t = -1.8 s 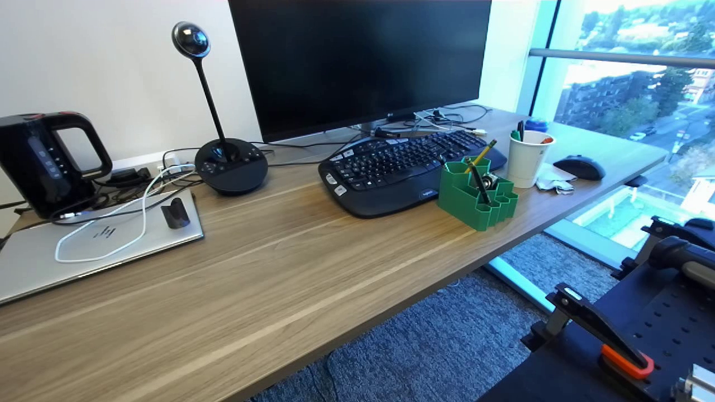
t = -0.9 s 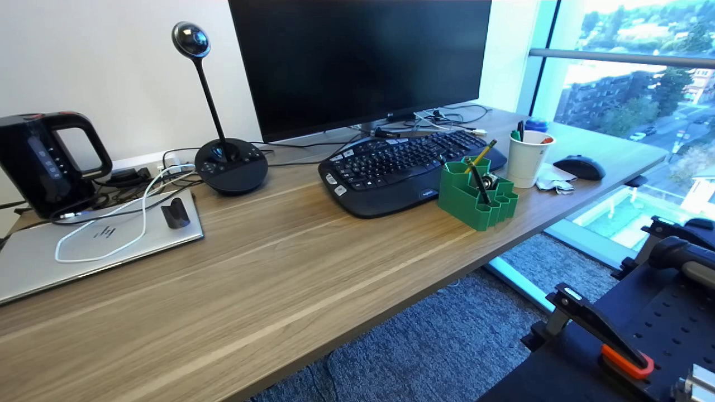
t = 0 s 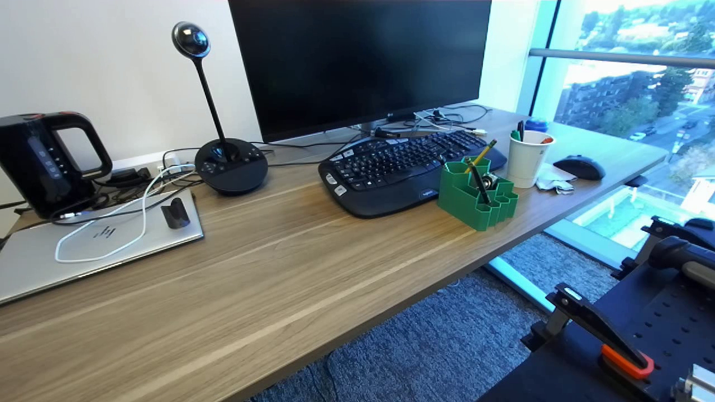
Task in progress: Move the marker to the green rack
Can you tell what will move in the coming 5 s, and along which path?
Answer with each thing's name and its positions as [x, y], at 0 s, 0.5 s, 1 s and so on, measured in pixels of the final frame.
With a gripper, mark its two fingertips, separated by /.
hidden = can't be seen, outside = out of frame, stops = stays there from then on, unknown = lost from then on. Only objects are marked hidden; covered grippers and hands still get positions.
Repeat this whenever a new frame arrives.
gripper: outside outside outside outside outside outside [707, 40]/[659, 42] [669, 86]/[624, 90] [659, 91]/[615, 96] stops

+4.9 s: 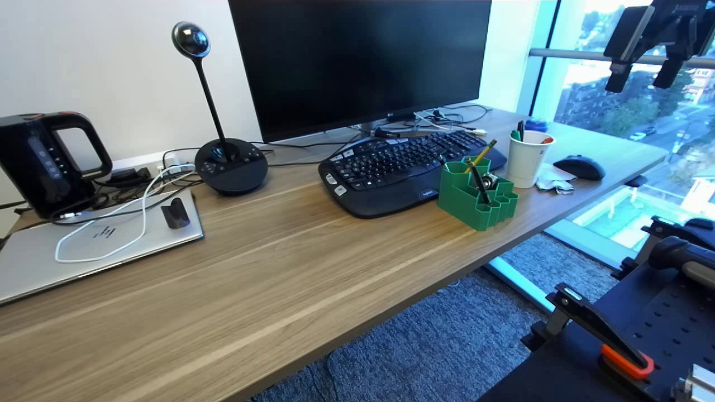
gripper: [658, 88]/[614, 92] [658, 89]/[614, 93] [644, 89]/[598, 93] [617, 93]/[570, 96] [598, 90]/[549, 95] [588, 101]/[541, 107] [585, 104]/[538, 110] [589, 98]/[541, 103] [586, 97]/[537, 100] [582, 98]/[535, 104] [578, 103]/[532, 110]

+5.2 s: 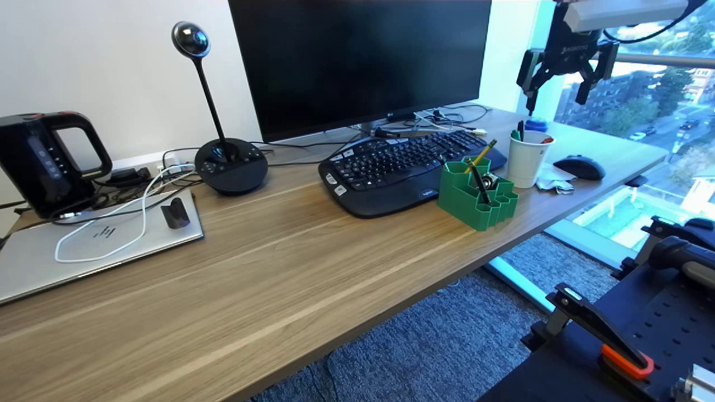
gripper: [577, 103]/[531, 110] [571, 99]/[525, 105] [573, 100]/[526, 106] [573, 96]/[526, 102] [568, 96]/[527, 101] [570, 96]/[531, 102] [571, 99]/[531, 105] [567, 102]/[528, 108] [563, 105]/[524, 110] [560, 102]/[520, 108] [562, 111]/[522, 117]

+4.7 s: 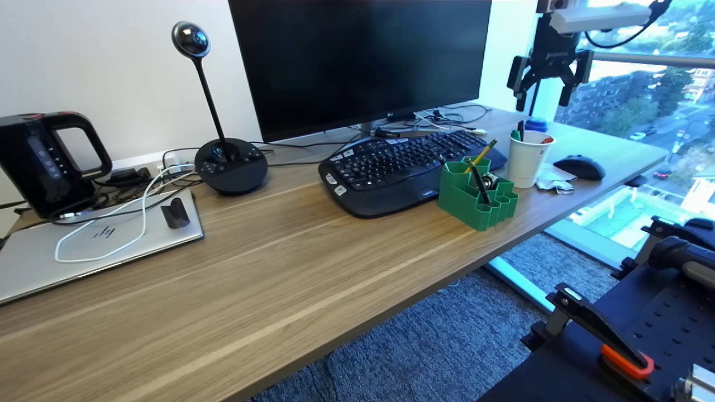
black-capped marker: [522, 151] [522, 151] [522, 151] [522, 151] [522, 151] [522, 151] [523, 151] [526, 151] [527, 150] [527, 143] [525, 128]
green-capped marker: [522, 155] [522, 155] [522, 155] [522, 155] [522, 155] [522, 155] [523, 155] [535, 155] stops
gripper: [561, 106]/[521, 111] [562, 115]/[522, 121] [560, 121]/[519, 127] [556, 124]/[516, 129] [553, 126]/[513, 132] [553, 127]/[513, 132] [546, 129]/[517, 133] [533, 131]/[526, 132] [533, 131]/[526, 132] [532, 126]/[525, 127] [530, 113]/[523, 113]

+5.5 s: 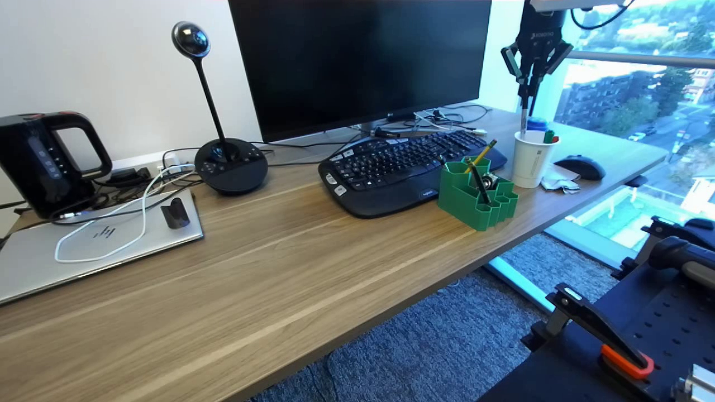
black-capped marker: [524, 115] [521, 100] [515, 96] [503, 103] [500, 110] [495, 115] [484, 117] [482, 118] [484, 121] [490, 126] [493, 130]
gripper: [530, 95]/[522, 96] [528, 77]/[521, 77] [523, 72]/[515, 72] [510, 80]/[503, 80] [504, 86]/[498, 86] [505, 93]/[498, 93] [491, 93]/[484, 92] [487, 92]/[481, 91] [490, 96]/[484, 95] [497, 104]/[491, 104] [499, 106]/[491, 107]

